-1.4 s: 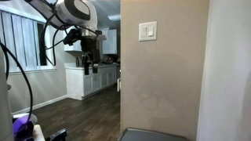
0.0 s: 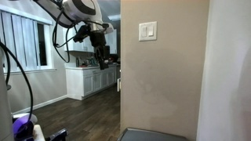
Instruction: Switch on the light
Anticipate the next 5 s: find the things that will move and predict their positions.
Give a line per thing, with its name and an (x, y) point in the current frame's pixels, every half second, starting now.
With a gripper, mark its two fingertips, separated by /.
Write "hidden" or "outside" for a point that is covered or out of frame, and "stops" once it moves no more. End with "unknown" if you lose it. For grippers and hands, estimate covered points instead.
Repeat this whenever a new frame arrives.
black robot gripper: (102, 70)/(107, 68) (113, 59)/(117, 58) (125, 49)/(127, 48) (131, 40)/(133, 39) (135, 35)/(136, 34) (137, 32)/(138, 30) (140, 29)/(141, 28) (143, 30)/(144, 29) (144, 30)/(145, 29) (143, 32)/(144, 31) (141, 39)/(142, 38)

